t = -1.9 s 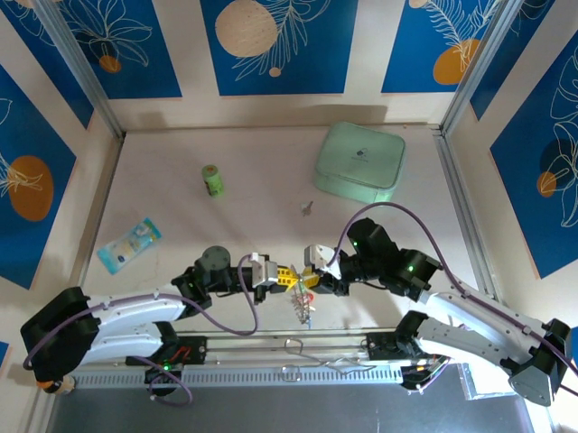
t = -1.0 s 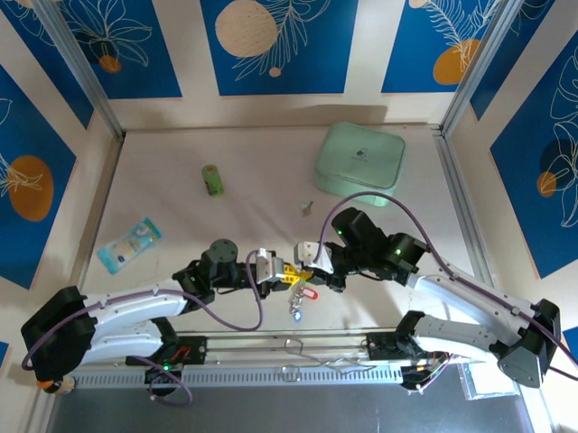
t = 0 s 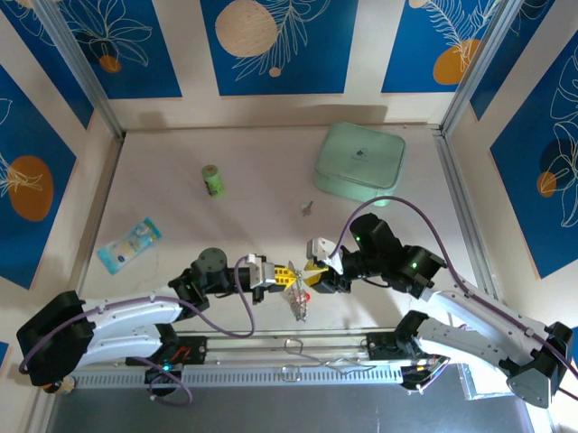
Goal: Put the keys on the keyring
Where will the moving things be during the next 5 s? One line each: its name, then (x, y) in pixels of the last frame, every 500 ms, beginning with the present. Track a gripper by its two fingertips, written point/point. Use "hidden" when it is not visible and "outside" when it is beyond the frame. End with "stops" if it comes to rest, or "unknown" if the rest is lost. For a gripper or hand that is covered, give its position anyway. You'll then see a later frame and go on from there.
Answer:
key with blue tag: (303, 318) (294, 320) (291, 318) (306, 315) (303, 317) (300, 318) (305, 318) stops

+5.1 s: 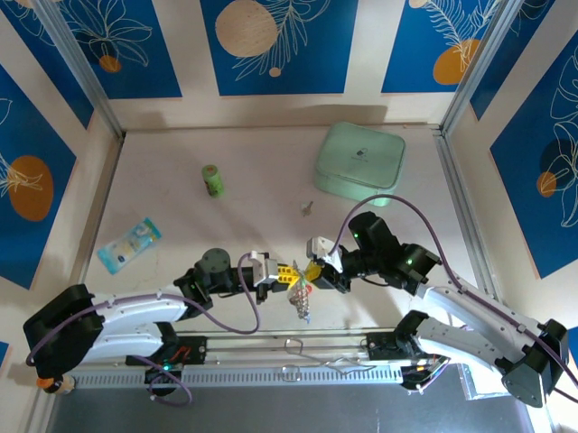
key with blue tag: (307, 318) (303, 317) (305, 316) (306, 315) (308, 315) (293, 314) (298, 315) (303, 317) stops

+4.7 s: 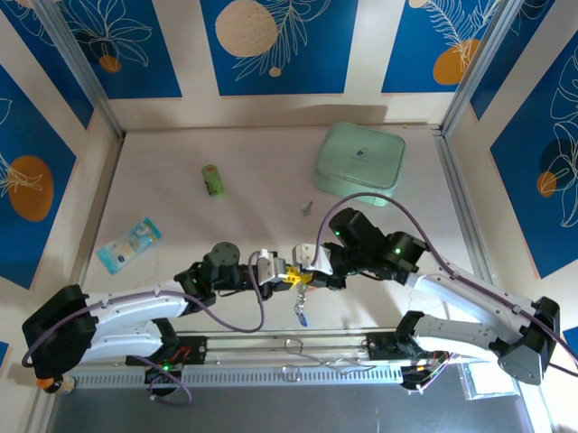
key with red tag: (306, 287) (301, 289) (296, 291) (297, 292) (300, 294) (303, 292) (300, 293) (297, 290) (297, 290) (295, 292) (293, 294)
key with blue tag: (302, 319) (305, 317) (308, 315) (307, 316) (301, 316) (292, 316) (294, 317) (314, 309) (304, 312) stops

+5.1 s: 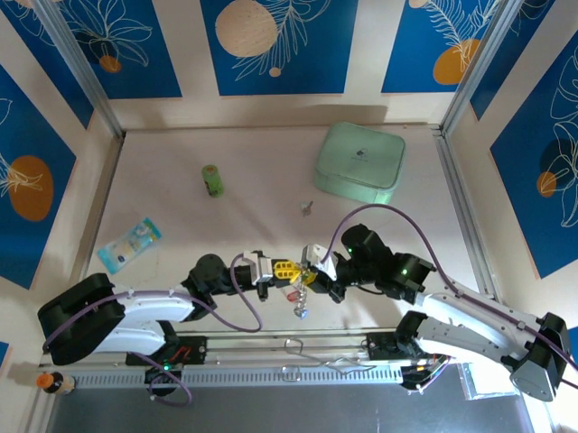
key with red tag: (293, 295) (285, 299) (284, 298) (284, 300) (283, 302) (295, 300) (307, 298) (310, 295) (303, 296) (306, 294) (303, 282)
key with blue tag: (303, 313) (308, 317) (301, 316) (298, 320) (295, 323) (297, 321) (304, 316) (306, 315) (311, 312) (310, 310) (303, 304)
robot's left gripper: (300, 269)/(300, 270) (300, 272)/(300, 273) (300, 273)/(300, 274) (301, 277)/(301, 277) (302, 276)/(302, 277) (305, 276)/(305, 277) (299, 274)/(299, 274) (301, 270)/(301, 271) (301, 269)/(302, 270) (298, 266)/(298, 266) (288, 255)/(293, 270)
robot's right gripper: (304, 281)/(304, 280) (307, 286)/(307, 285) (316, 279)/(318, 267) (309, 281)/(310, 271) (306, 276)/(306, 275) (310, 277)/(310, 276) (312, 283)/(313, 271) (307, 281)/(309, 270) (306, 274)/(306, 274) (311, 263)/(312, 262) (312, 256)/(312, 255)

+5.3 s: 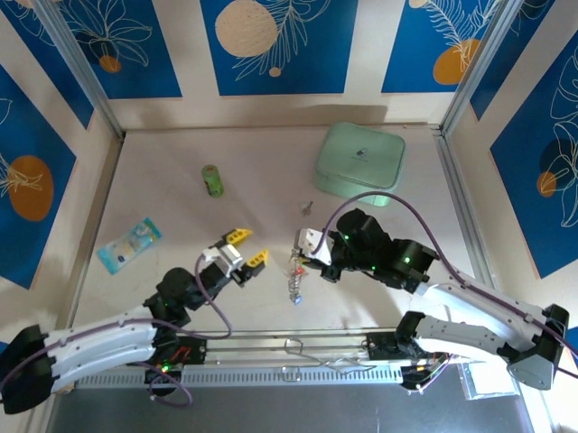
metal keyring disc: (295, 273) (290, 275) (284, 277) stops
key with green tag: (299, 266) hidden hidden hidden (326, 280) (326, 280) (326, 280) hidden hidden hidden hidden
key with red tag: (297, 271) (277, 272) (256, 274) (246, 275) (251, 276) stops
key with blue tag: (297, 300) (285, 302) (273, 305) (268, 307) (273, 308) stops
key with yellow tag: (294, 262) (282, 257) (271, 253) (265, 251) (269, 251) stops
robot's left gripper: (252, 232)/(266, 248) (172, 225)/(196, 226) (185, 226)/(209, 229) (194, 228)/(218, 230) (202, 225)/(226, 229) (223, 226)/(244, 230) (236, 240)/(252, 242) (242, 248)/(259, 249) stops
robot's right gripper: (302, 255)/(302, 254) (245, 246)/(245, 245) (288, 268)/(288, 267) (325, 277)/(325, 272) (322, 262)/(326, 251) (314, 253)/(322, 251) (310, 278)/(317, 276) (309, 296)/(315, 294) (311, 287)/(316, 287) (312, 292)/(316, 291) (311, 290)/(312, 290)

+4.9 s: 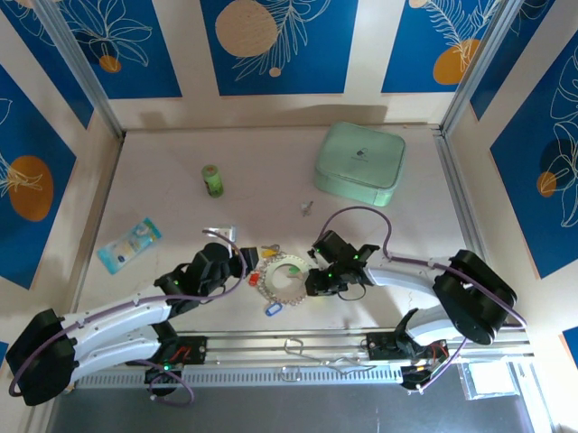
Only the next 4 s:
metal keyring disc: (286, 279) (288, 281) (291, 282) (288, 282) (287, 280) (286, 276) (297, 262) (285, 249) (282, 262)
key with green tag: hidden hidden hidden hidden hidden (301, 272) (298, 251) (290, 237) (286, 248)
key with red tag: (252, 276) (252, 277) (255, 278) (253, 278) (253, 277) (253, 277) (277, 281) (268, 268) (274, 278)
key with blue tag: (273, 309) (275, 310) (279, 311) (278, 312) (283, 309) (290, 305) (302, 282) (281, 272) (279, 284)
key with yellow tag: (270, 251) (273, 253) (275, 254) (275, 254) (275, 252) (274, 251) (287, 252) (283, 244) (283, 251)
robot's left gripper: (238, 248)/(254, 249) (238, 248)/(254, 249) (237, 247)/(253, 248) (236, 247)/(252, 249) (236, 247)/(252, 249) (231, 243)/(248, 245) (220, 223)/(240, 230) (235, 213)/(250, 224) (267, 235)/(272, 248)
robot's right gripper: (310, 290)/(313, 290) (317, 290)/(318, 290) (319, 290)/(319, 290) (315, 293)/(319, 291) (315, 293)/(316, 292) (314, 274)/(314, 274) (301, 240)/(302, 240) (294, 230)/(294, 229) (288, 244)/(288, 243)

